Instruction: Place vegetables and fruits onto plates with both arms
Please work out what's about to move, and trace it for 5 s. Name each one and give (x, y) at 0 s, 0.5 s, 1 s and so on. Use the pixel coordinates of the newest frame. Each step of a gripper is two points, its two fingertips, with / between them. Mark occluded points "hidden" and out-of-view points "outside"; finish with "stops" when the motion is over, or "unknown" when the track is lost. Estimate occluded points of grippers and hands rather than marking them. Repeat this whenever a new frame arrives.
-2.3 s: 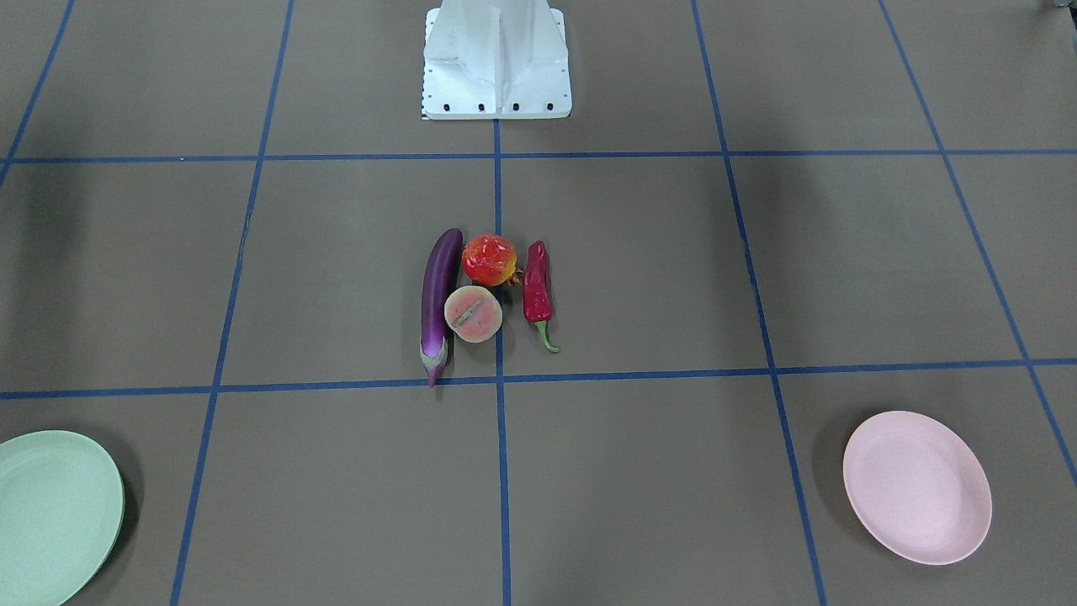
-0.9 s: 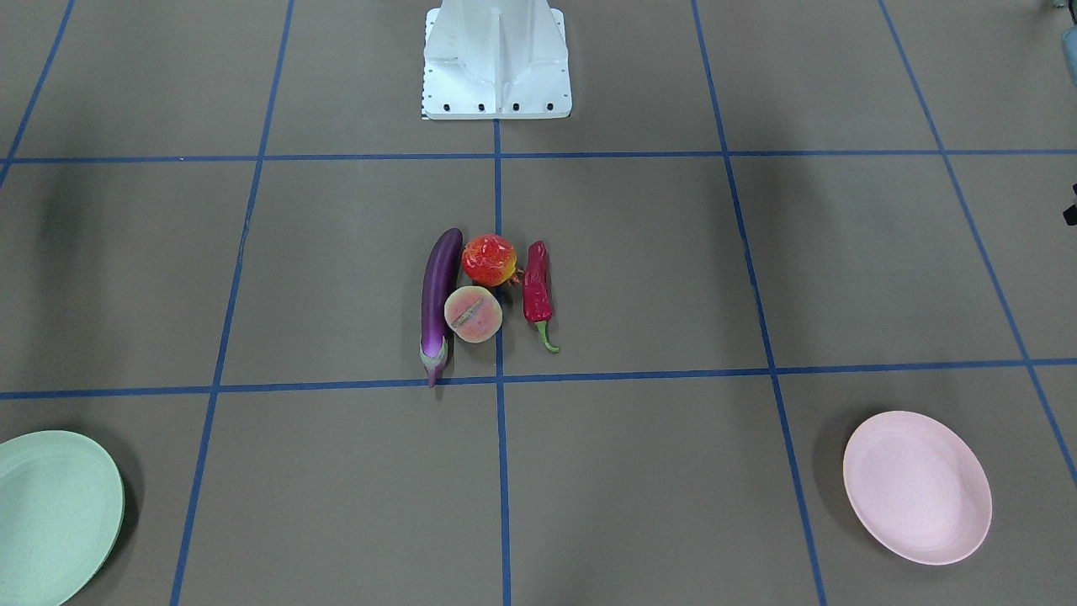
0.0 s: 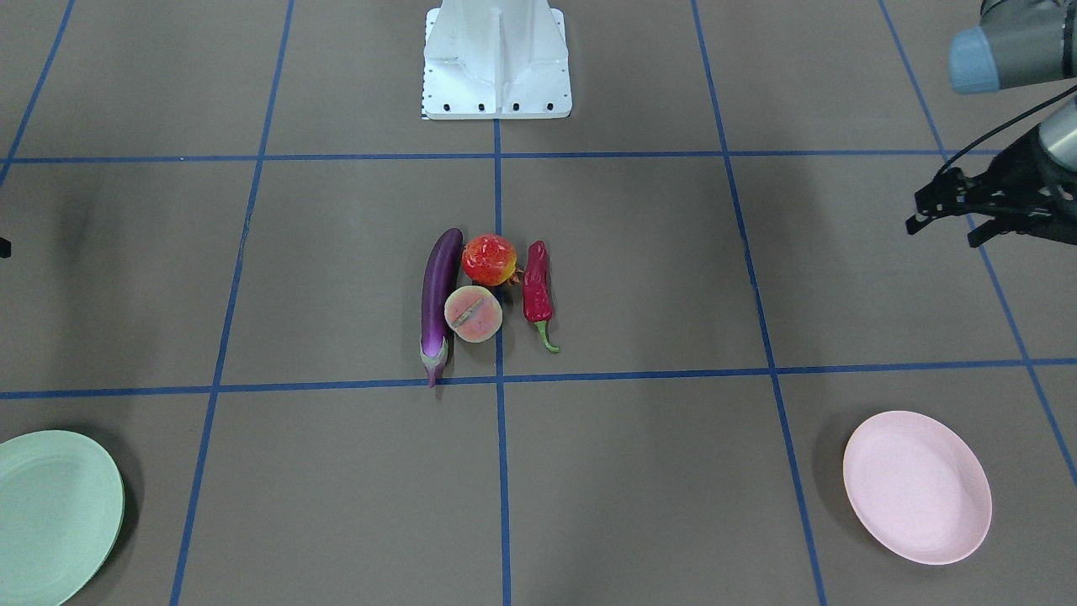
red chili pepper: (538, 293) (538, 293) (538, 293) (538, 293) (538, 293) (538, 294) (538, 296) (538, 298) (595, 333) (667, 379) (775, 421)
robot's left gripper: (963, 244)/(906, 231) (806, 255)/(749, 242) (667, 278)/(609, 270) (598, 294)/(539, 293) (587, 297)/(530, 302) (573, 293)/(517, 298) (558, 285)/(504, 288) (542, 293)/(517, 294) (556, 317)/(535, 319) (657, 370)/(635, 372) (806, 425)/(783, 428)
robot's right gripper: (8, 252)/outside (34, 250)/outside (62, 249)/outside (77, 251)/(9, 278) (81, 254)/(12, 281) (81, 256)/(13, 283) (82, 258)/(14, 284) (83, 260)/(15, 285) (87, 263)/(20, 289) (159, 279)/(90, 301) (299, 272)/(229, 290)

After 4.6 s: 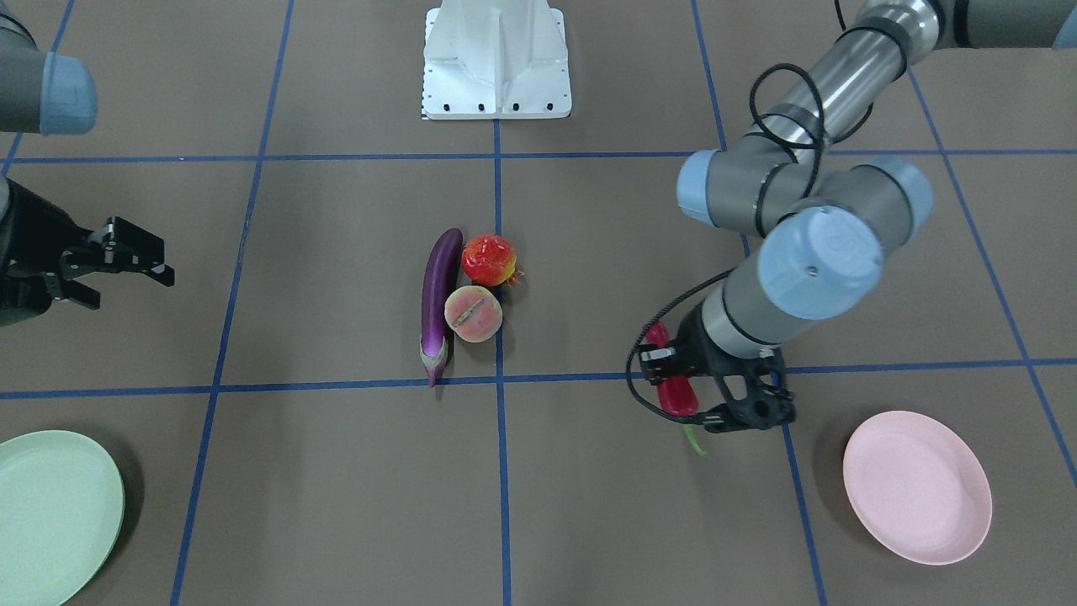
red chili pepper: (675, 384) (788, 426) (901, 469) (963, 496) (934, 493) stops
red pomegranate: (490, 261) (490, 261) (490, 261) (490, 261) (490, 261) (490, 261) (490, 261) (490, 261) (460, 278) (385, 319) (310, 360)
robot's left gripper: (675, 377)/(652, 379) (822, 431)/(799, 435) (941, 477)/(920, 487) (1003, 495)/(973, 513) (1016, 494)/(963, 533) (976, 483)/(928, 525) (963, 480)/(915, 522) (952, 478)/(907, 522) (946, 477)/(902, 522) (927, 471)/(882, 516) (766, 422)/(717, 463)
robot's right gripper: (173, 279)/(104, 301) (315, 269)/(246, 287) (418, 240)/(352, 256) (477, 229)/(413, 239) (506, 241)/(447, 236) (509, 253)/(454, 241) (517, 260)/(465, 248) (515, 260)/(465, 248) (512, 260)/(470, 250) (513, 255)/(468, 246) (381, 329)/(327, 318)

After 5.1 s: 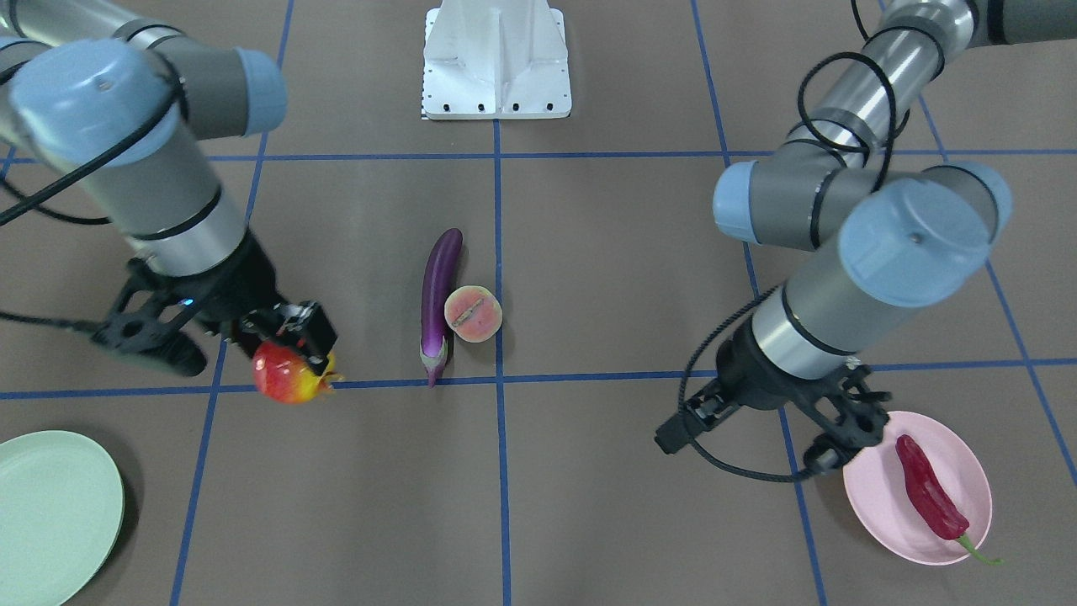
purple eggplant: (437, 303) (437, 303) (437, 303) (437, 303) (437, 303) (437, 303) (437, 303) (436, 303) (415, 294) (428, 308) (560, 387)
robot's left gripper: (719, 407)/(667, 446) (579, 340)/(517, 369) (523, 299)/(459, 318) (501, 263)/(439, 273) (484, 244)/(425, 246) (470, 250)/(413, 250) (463, 258)/(408, 256) (457, 266)/(418, 264) (438, 260)/(414, 258) (418, 254)/(390, 251) (552, 333)/(525, 340)
robot's right gripper: (321, 367)/(264, 355) (89, 490)/(20, 482) (6, 512)/outside outside outside outside outside outside outside outside (84, 455)/(19, 440)

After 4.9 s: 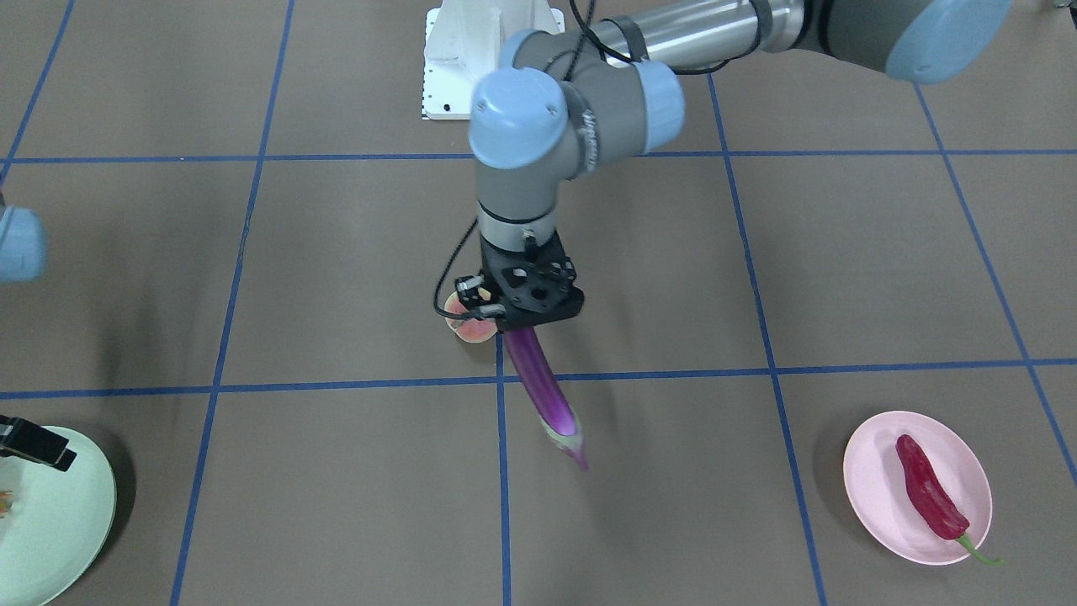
purple eggplant: (537, 379) (725, 444) (896, 503) (915, 518) (930, 530) stops
robot's left gripper: (527, 323)/(499, 328) (725, 406)/(703, 421) (866, 450)/(842, 463) (916, 475)/(890, 488) (929, 467)/(870, 493) (921, 451)/(861, 474) (918, 444)/(858, 466) stops
robot's right gripper: (66, 463)/outside (206, 392)/(148, 377) (276, 346)/(222, 333) (296, 331)/(242, 318) (364, 283)/(308, 278) (431, 268)/(375, 259) (473, 301)/(423, 278) (482, 316)/(436, 289) (488, 316)/(443, 289) (493, 320)/(449, 292) (499, 328)/(456, 301)

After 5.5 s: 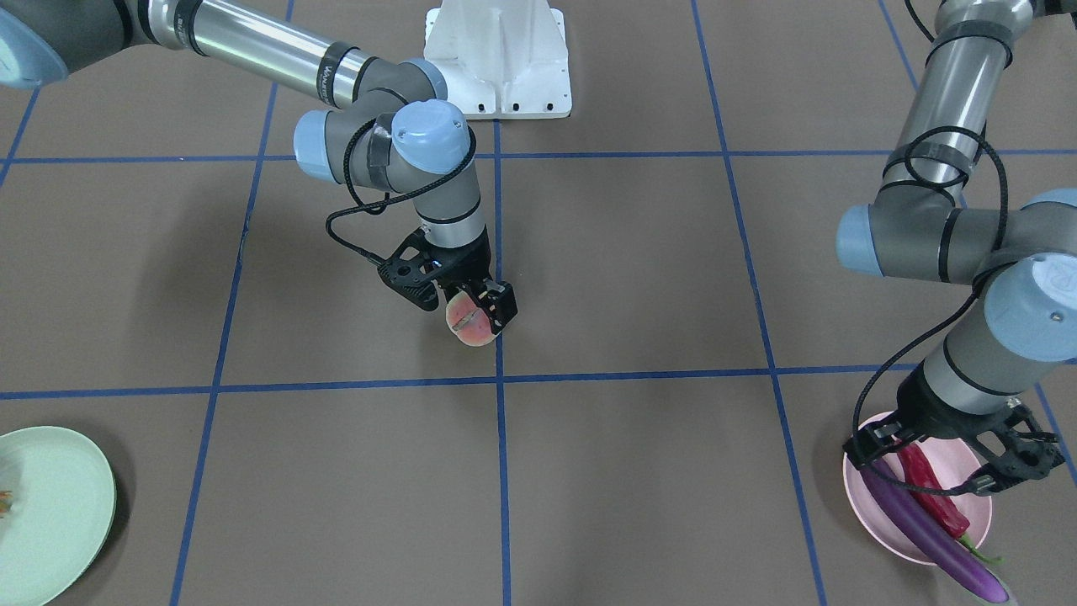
pink peach: (475, 316) (318, 390) (161, 463) (90, 490) (50, 498) (31, 499) stops
robot's left gripper: (914, 438)/(856, 462) (894, 433)/(836, 457) (840, 417)/(783, 439) (826, 415)/(767, 436) (824, 415)/(766, 436) (837, 395)/(777, 409) (935, 316)/(871, 315) (1056, 250)/(989, 242) outside/(1050, 213) outside/(1062, 223) outside/(1058, 226)
robot's right gripper: (495, 330)/(454, 304) (412, 380)/(366, 353) (203, 472)/(147, 445) (84, 511)/(22, 488) (64, 510)/outside (71, 464)/(1, 450) (59, 337)/outside outside outside outside outside

